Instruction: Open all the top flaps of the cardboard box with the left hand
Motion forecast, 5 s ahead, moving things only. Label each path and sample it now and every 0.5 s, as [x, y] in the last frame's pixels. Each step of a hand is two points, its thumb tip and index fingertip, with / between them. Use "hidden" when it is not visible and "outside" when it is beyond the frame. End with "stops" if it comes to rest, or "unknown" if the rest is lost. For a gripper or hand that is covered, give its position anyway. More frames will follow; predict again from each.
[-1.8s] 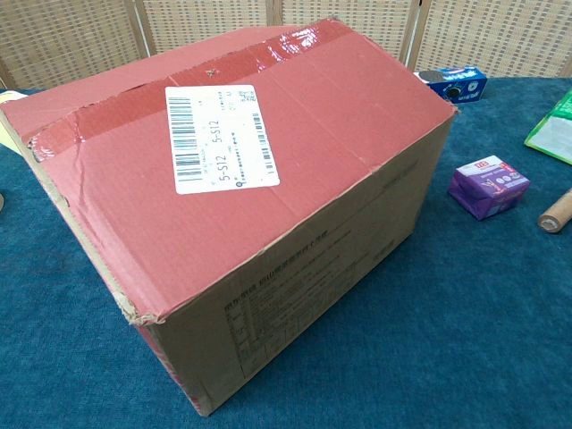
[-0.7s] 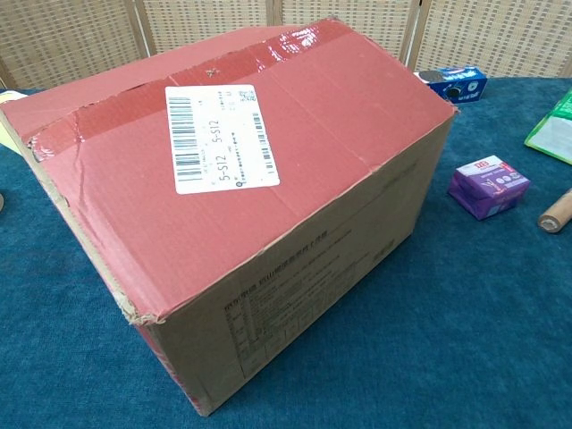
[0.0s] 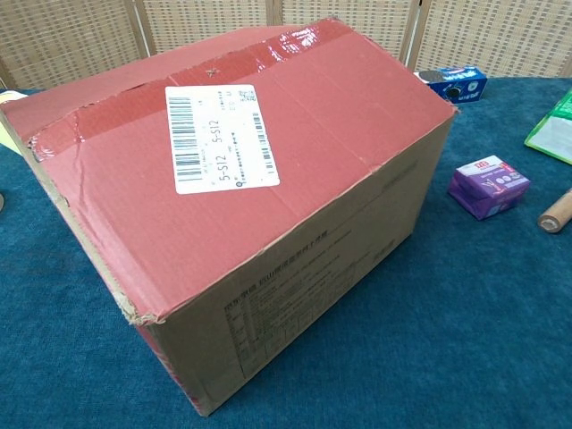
red and brown cardboard box: [237, 197] [237, 197] [237, 194] [236, 190] [236, 184] [241, 182] [266, 210] [271, 222] [264, 222] [262, 218] [259, 213]
five-fingered robot hand: outside [125, 80]/[147, 0] [163, 78]/[190, 0] [209, 65]/[237, 0] [255, 31]/[277, 0] outside [463, 55]/[456, 0] [395, 91]/[397, 0] [308, 117]/[328, 0] [251, 95]/[273, 0] [174, 36]/[194, 0]

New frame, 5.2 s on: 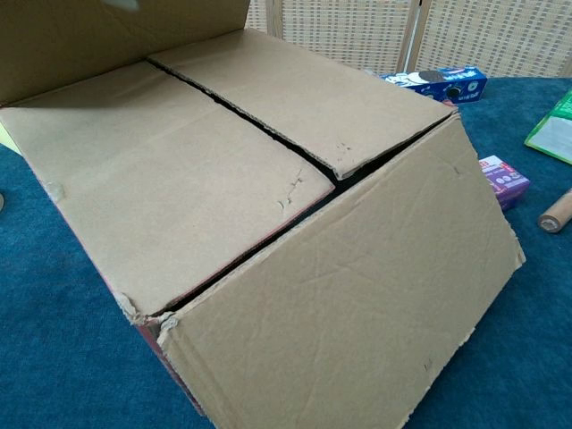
five-fingered robot hand: [137, 6]/[156, 0] outside outside [27, 40]/[49, 0] [159, 86]/[179, 0] [199, 96]/[219, 0] [221, 73]/[237, 0] outside outside outside outside

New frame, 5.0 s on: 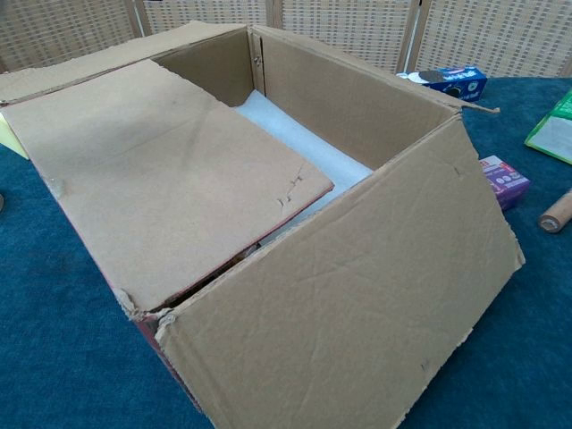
five-fingered robot hand: outside [259, 42]/[264, 0] [319, 16]/[237, 26] [323, 59]/[246, 61] [326, 81]/[255, 87] [315, 77]/[246, 94] [304, 77]/[229, 94] [298, 83]/[216, 82] [285, 102]/[211, 97] [264, 97]/[189, 91] [243, 63]/[171, 62]

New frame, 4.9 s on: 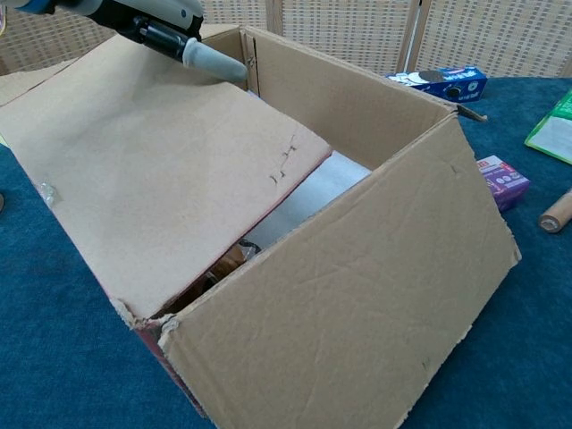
red and brown cardboard box: [260, 222] [258, 215] [256, 212] [256, 212] [256, 214] [258, 220] [255, 224] [250, 227] stops
five-fingered robot hand: [246, 75]/[173, 71] [232, 14]/[159, 27] outside outside outside outside outside outside outside outside outside

